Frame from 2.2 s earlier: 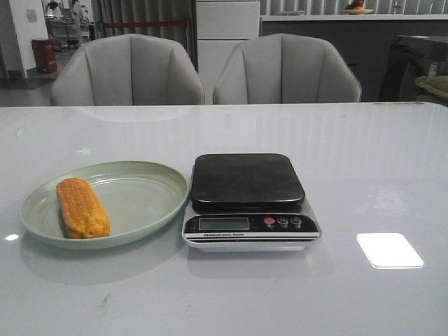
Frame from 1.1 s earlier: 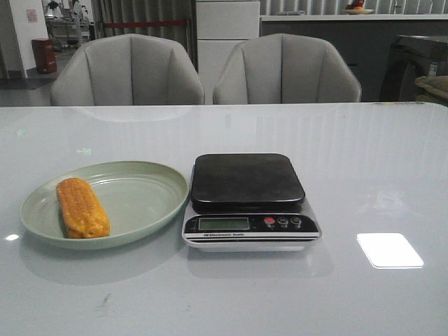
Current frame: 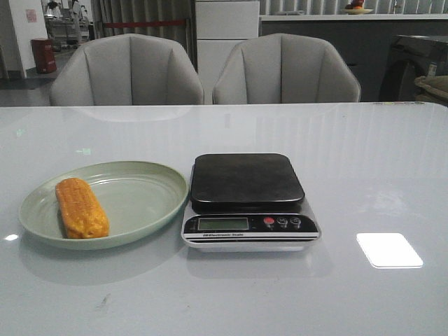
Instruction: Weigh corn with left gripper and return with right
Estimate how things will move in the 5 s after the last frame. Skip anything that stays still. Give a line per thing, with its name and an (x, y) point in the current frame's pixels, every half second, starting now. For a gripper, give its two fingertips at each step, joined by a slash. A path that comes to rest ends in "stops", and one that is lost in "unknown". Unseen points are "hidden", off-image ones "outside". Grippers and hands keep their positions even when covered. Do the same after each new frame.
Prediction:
orange corn cob: (83, 209) (83, 209) (83, 209) (83, 209) (93, 201) (156, 176) (237, 156) (243, 167) (242, 171) stops
robot's left gripper: outside outside (9, 146)/(59, 141) (56, 200)/(103, 194) (91, 220)/(122, 214) (162, 154)/(185, 149) (245, 164)/(268, 157) (240, 176)/(282, 163) (227, 126)/(267, 115) (98, 44)/(142, 30) outside

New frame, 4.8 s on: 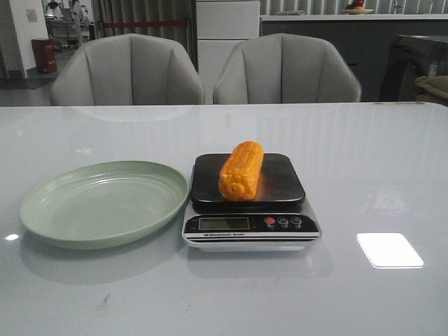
orange corn cob: (242, 171) (242, 171) (242, 171) (242, 171) (242, 171) (242, 171) (242, 171) (242, 171) (242, 171) (242, 171) (210, 178)
robot's right gripper: outside outside outside outside outside outside (403, 74)/outside (255, 83)/(313, 95) (212, 129)/(265, 140) (220, 178)/(270, 184) (201, 177)/(238, 181)

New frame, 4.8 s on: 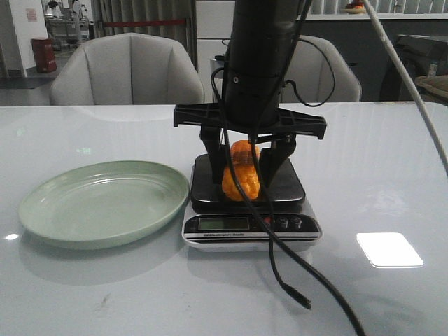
orange corn cob: (242, 171) (162, 188) (96, 203) (98, 204) stops
robot's right gripper: (221, 188)/(258, 192) (116, 178)/(157, 185) (69, 213)/(117, 225) (73, 160)/(126, 176) (152, 76)/(210, 82) outside outside outside stops

